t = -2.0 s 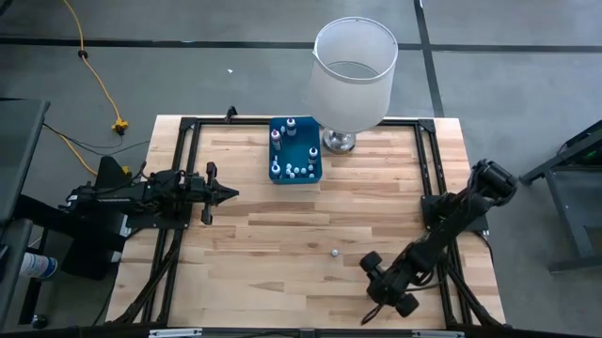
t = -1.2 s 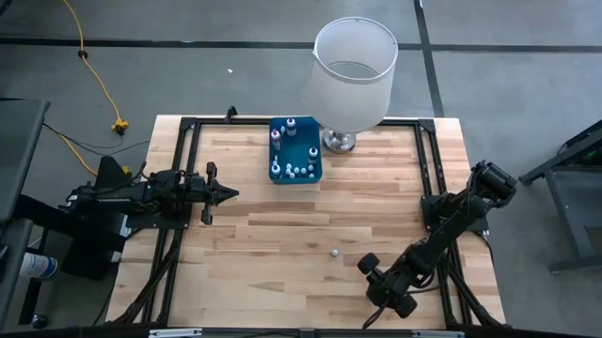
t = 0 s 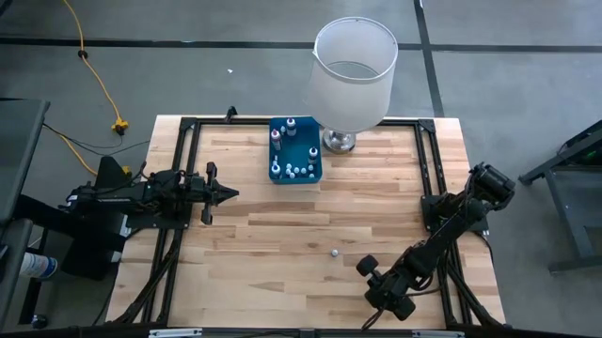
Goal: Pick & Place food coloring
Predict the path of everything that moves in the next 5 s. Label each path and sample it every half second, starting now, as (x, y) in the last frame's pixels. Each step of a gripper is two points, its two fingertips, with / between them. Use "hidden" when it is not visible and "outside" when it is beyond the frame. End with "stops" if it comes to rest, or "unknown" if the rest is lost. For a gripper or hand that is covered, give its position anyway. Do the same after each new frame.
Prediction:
robot's right gripper: (372, 300)/(369, 297) (365, 296)/(363, 293) (342, 269)/(340, 266) (304, 217)/(304, 214) (298, 180)/(300, 177) (287, 170)/(290, 168) (290, 157)/(293, 156) (296, 155)/(299, 155) (296, 160)/(299, 159) stops

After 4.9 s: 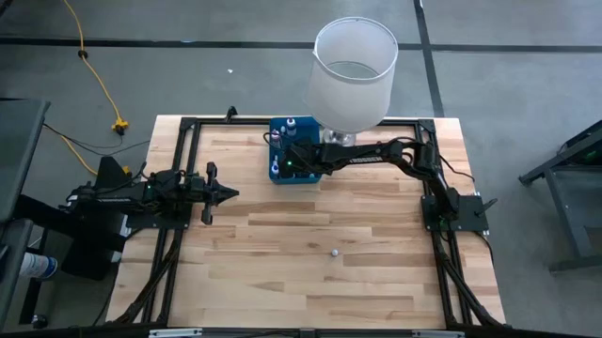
robot's right gripper: (297, 162)/(300, 161) (296, 162)/(302, 161) (293, 162)/(302, 160) (288, 169)/(296, 165) (302, 191)/(308, 184) (344, 222)/(349, 214) (369, 249)/(368, 240) (364, 256)/(360, 246) (352, 256)/(345, 244) (340, 260)/(332, 249) (338, 258)/(330, 246)

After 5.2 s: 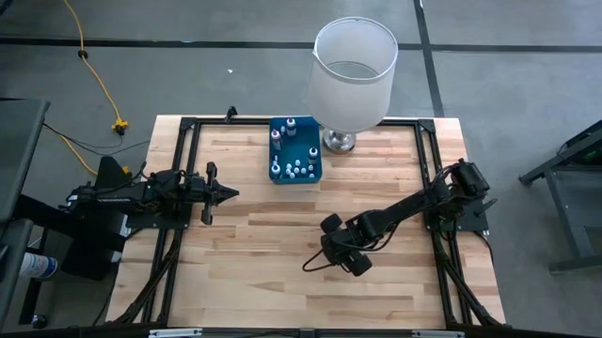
robot's right gripper: (338, 258)/(330, 248) (336, 257)/(331, 250) (336, 257)/(333, 253) (335, 256)/(333, 253) (331, 255)/(330, 252) (326, 245)/(326, 241) (314, 228)/(315, 225) (284, 202)/(286, 200) (292, 164)/(294, 162) (299, 161)/(302, 160) (302, 159)/(305, 158)

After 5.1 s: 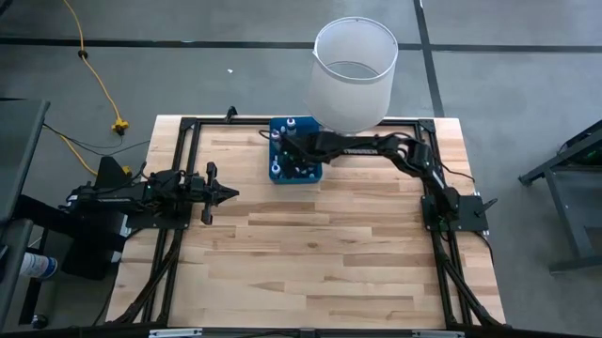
robot's right gripper: (302, 162)/(305, 160) (300, 164)/(303, 163) (298, 165)/(305, 162) (295, 162)/(301, 159) (295, 165)/(298, 163) (294, 197)/(294, 197) (306, 210)/(306, 210) (344, 198)/(344, 198) (359, 202)/(359, 202) (367, 201)/(367, 201) (375, 200)/(375, 200)

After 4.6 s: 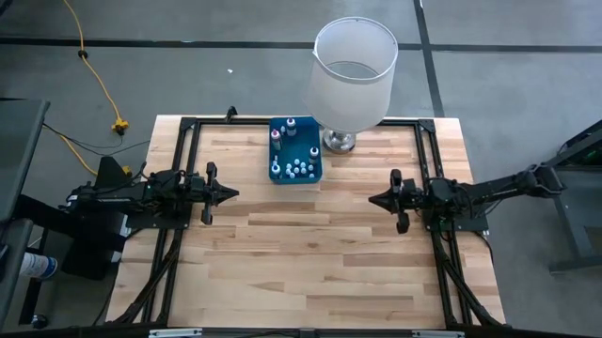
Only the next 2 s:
robot's right gripper: (368, 200)/(368, 200) (377, 202)/(377, 202) stops

